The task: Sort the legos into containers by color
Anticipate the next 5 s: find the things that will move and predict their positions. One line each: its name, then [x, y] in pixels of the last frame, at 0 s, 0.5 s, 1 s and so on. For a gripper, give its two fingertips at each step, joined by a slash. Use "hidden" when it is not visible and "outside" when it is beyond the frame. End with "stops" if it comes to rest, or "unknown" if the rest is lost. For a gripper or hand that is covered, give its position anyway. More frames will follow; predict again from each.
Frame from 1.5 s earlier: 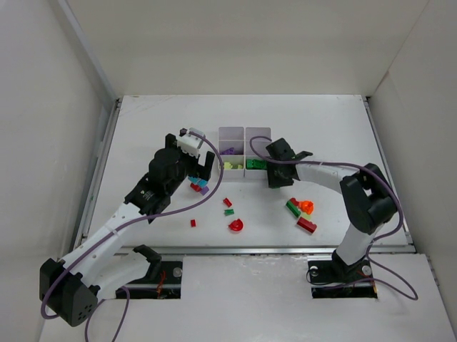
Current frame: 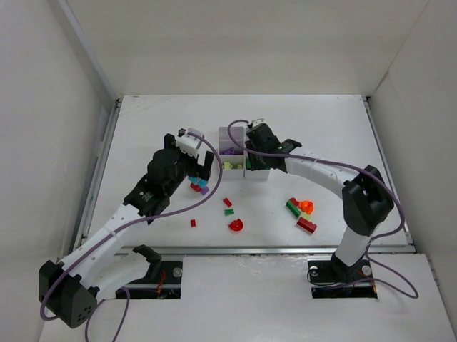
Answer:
long green brick: [293, 209] [293, 209] [293, 209] [293, 209] [290, 208] [281, 200] [267, 179] [267, 161] [271, 155] hidden hidden
red brick: [294, 202] [294, 202] hidden hidden hidden hidden hidden [271, 154] [276, 148] hidden [271, 148]
robot's left gripper: [186, 145]/[212, 157] [186, 145]/[212, 157] [186, 145]/[212, 157] [186, 147]/[212, 160] [185, 148]/[211, 160] [186, 149]/[211, 161] [215, 147]/[233, 171] [246, 128]/[257, 152] [263, 134]/[276, 151] [268, 145]/[277, 155] [269, 148]/[274, 153]
robot's right gripper: [253, 164]/[261, 162] [247, 162]/[262, 158] [252, 159]/[269, 154] [278, 207]/[300, 205] [283, 210]/[297, 209] [286, 206]/[288, 206] [269, 180]/[271, 178] [275, 158]/[277, 156] [273, 155]/[275, 153] stops

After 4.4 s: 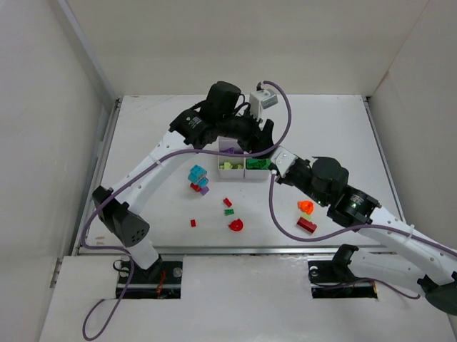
robot's left gripper: [268, 144]/[277, 154] [269, 148]/[274, 153] [263, 148]/[268, 151] [260, 145]/[265, 148] [259, 120]/[265, 123] [217, 118]/[224, 121] [206, 128]/[213, 130] stops
robot's right gripper: [272, 156]/[274, 154] [272, 156]/[273, 154] [265, 159]/[266, 156] [259, 160]/[261, 158] [253, 178]/[253, 176] [253, 171]/[254, 168] [259, 167]/[259, 165] [261, 168]/[261, 166] [259, 166]/[259, 164] [259, 167]/[260, 155] [258, 169]/[261, 156]

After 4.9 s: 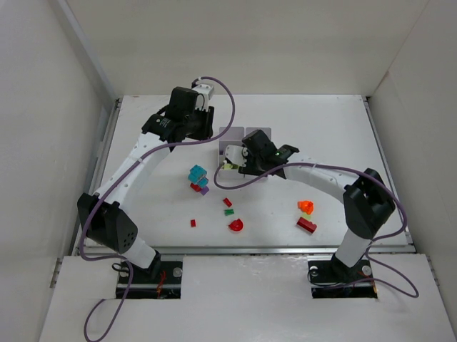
robot's left gripper: [204, 131]/[211, 133] [205, 133]/[213, 135] [225, 139]/[231, 142] [224, 143]/[230, 147] [227, 129]/[233, 132] [228, 132]/[234, 135] [229, 134]/[235, 136] [229, 133]/[236, 135] [225, 132]/[240, 136] [222, 129]/[242, 137] [195, 143]/[214, 161]
robot's right gripper: [258, 168]/[260, 155] [260, 161]/[264, 148] [259, 148]/[273, 129] [276, 149]/[295, 136] [279, 145]/[297, 134] [278, 138]/[297, 127] [277, 139]/[295, 128] [279, 137]/[297, 126] [279, 138]/[298, 127] [280, 135]/[300, 124] [267, 142]/[286, 128]

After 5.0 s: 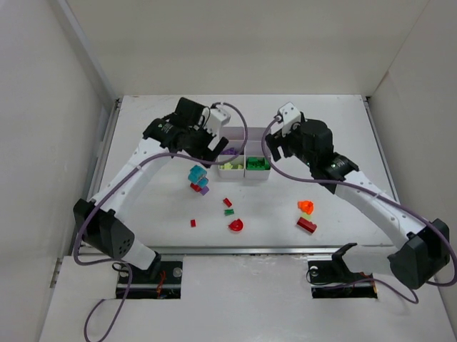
robot's left gripper: [195, 143]/[214, 161] [179, 154]/[200, 171] [137, 148]/[166, 150] [99, 153]/[129, 144] [113, 152]/[142, 143] [111, 151]/[140, 142] [113, 155]/[142, 146] stops
robot's right gripper: [267, 142]/[286, 128] [257, 159]/[278, 144] [235, 181]/[256, 167] [253, 169]/[277, 160] [233, 193]/[246, 183] [228, 204]/[238, 192] [223, 204]/[233, 192] [221, 202]/[230, 191] [227, 199]/[227, 199] [222, 151]/[224, 148] [232, 132]/[234, 130]

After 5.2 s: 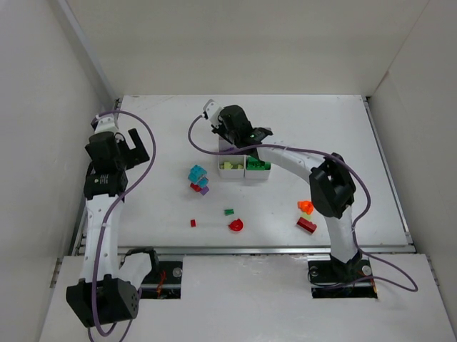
robot's right gripper: [228, 129]/[230, 126] [226, 134]/[231, 127] [225, 131]/[235, 119] [231, 183]/[245, 162] [231, 235]/[242, 214] [233, 232]/[241, 221] [233, 230]/[239, 220] [220, 143]/[231, 136] [228, 134]/[238, 128] [227, 137]/[238, 132] [221, 138]/[239, 131]

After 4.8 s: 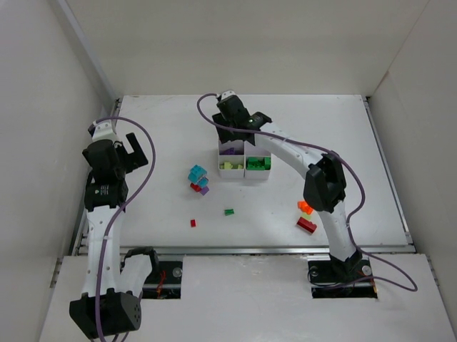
tiny red brick: [193, 223] [193, 223] [193, 223] [193, 223] hidden hidden hidden hidden hidden [241, 130] [238, 130]
robot's left gripper: [110, 161]/[139, 151] [120, 157]/[149, 155] [156, 159]/[160, 183] [194, 166]/[183, 190] [209, 202]/[190, 218] [203, 218]/[189, 229] [202, 223]/[193, 229] [196, 223]/[194, 225] [221, 193]/[219, 196] [239, 132]/[240, 135] [239, 130]/[240, 132]
robot's right gripper: [224, 136]/[239, 130] [223, 143]/[241, 136] [232, 139]/[252, 131] [237, 148]/[257, 139] [239, 149]/[259, 140] [241, 150]/[261, 141] [244, 149]/[264, 141] [246, 148]/[265, 140] [249, 146]/[268, 139] [268, 123]/[290, 122] [275, 117]/[297, 117]

